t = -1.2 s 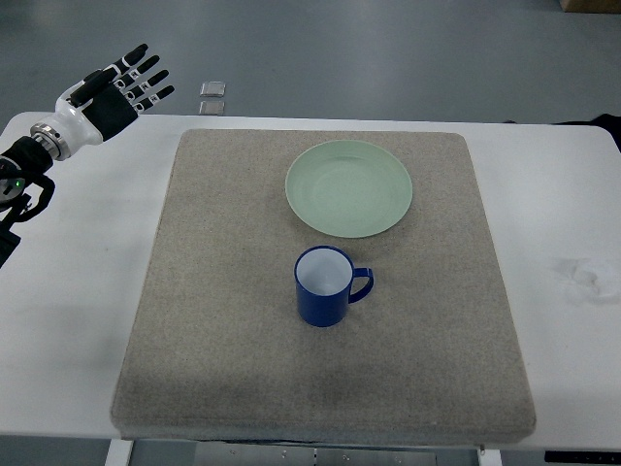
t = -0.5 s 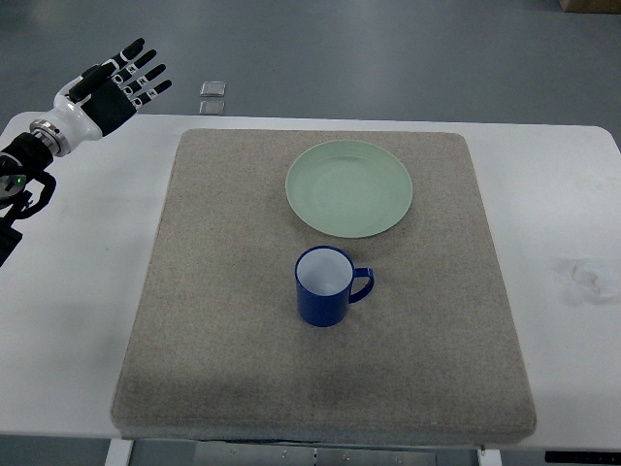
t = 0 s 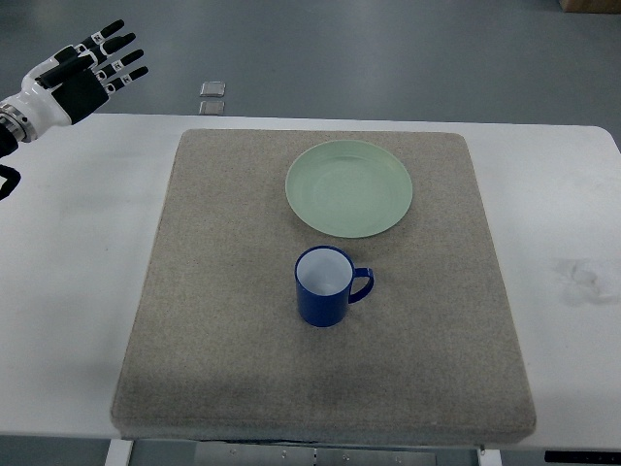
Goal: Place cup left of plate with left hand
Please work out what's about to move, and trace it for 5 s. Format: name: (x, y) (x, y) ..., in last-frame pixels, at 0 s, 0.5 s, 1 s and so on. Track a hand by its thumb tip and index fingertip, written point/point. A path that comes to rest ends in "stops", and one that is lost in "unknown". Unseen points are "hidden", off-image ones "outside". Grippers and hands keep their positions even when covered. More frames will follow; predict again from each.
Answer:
black and white robot hand: (91, 60)/(122, 22) (157, 74)/(148, 26) (188, 162)/(198, 100) (230, 250)/(256, 175) (268, 291)/(300, 214) (287, 299)/(321, 223) (304, 307)/(339, 232) (313, 309)/(349, 234) (319, 312)/(354, 237) (321, 313)/(356, 242) (323, 310)/(356, 251)

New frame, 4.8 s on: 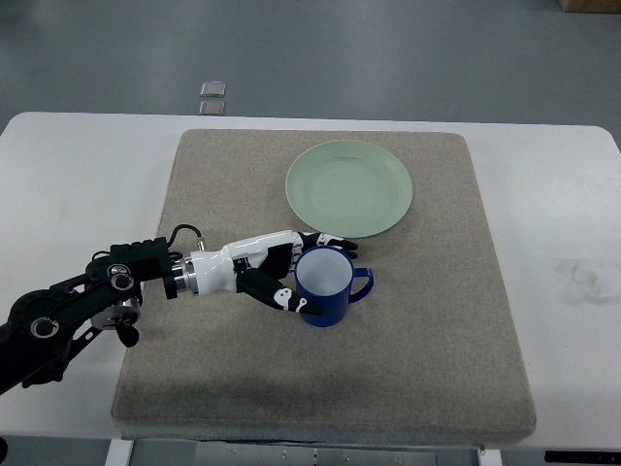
blue mug with white interior: (329, 285) (327, 288) (307, 239) (263, 194) (202, 152) (198, 159) (201, 167) stops
black and white robot hand: (322, 311)/(357, 247) (323, 308)/(354, 257) (306, 253)/(335, 203) (267, 202)/(283, 155) (212, 153)/(210, 111) (209, 158)/(205, 118) (215, 169)/(205, 120) (191, 152)/(173, 92) (140, 97)/(120, 32) (108, 56)/(99, 6) (96, 41)/(108, 16)

